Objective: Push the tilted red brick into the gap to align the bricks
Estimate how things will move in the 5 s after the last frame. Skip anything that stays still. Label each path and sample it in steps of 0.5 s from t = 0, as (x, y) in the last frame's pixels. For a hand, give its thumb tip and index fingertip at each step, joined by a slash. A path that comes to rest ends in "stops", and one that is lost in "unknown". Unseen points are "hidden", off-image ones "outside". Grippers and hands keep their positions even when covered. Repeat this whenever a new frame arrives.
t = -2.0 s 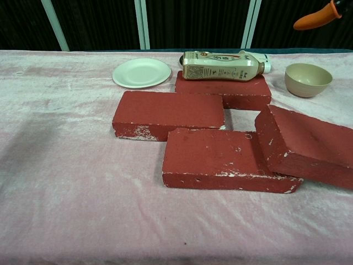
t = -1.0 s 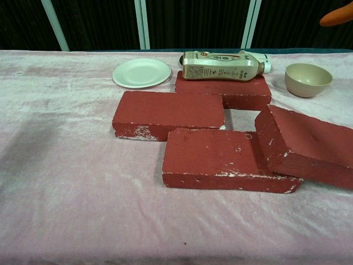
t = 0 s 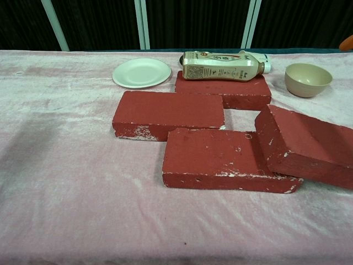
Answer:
red brick: (314, 147) (314, 147) (314, 147) (314, 147) (314, 147) (314, 147) (314, 146) (314, 145) (314, 135) (319, 109) (318, 89)
five-fingered robot hand: (352, 110)/(340, 47) (352, 144)/(336, 81) (352, 167)/(329, 103) (352, 170)/(323, 107) (350, 172)/(316, 110) (344, 171)/(311, 110) (339, 171)/(308, 111) (336, 169)/(307, 109) (338, 158)/(308, 100) (346, 131)/(316, 78) (337, 105)/(313, 59)

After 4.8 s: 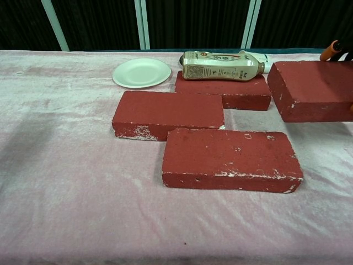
red brick: (322, 91) (312, 86) (304, 96) (297, 103) (293, 105) (289, 107) (286, 108) (285, 110) (282, 112) (282, 116) (279, 121)
chipped red brick: (231, 160) (231, 160) (231, 160) (231, 160) (231, 160) (231, 160) (231, 160) (230, 160) (225, 160) stops
five-fingered robot hand: (350, 109)/(321, 60) (317, 99)/(301, 58) (304, 110)/(287, 71) (296, 117)/(277, 78) (291, 118)/(274, 80) (286, 120)/(269, 81) (281, 121)/(265, 83) (278, 122)/(262, 85) (276, 125)/(261, 85) (276, 128)/(260, 83) (279, 121)/(261, 75)

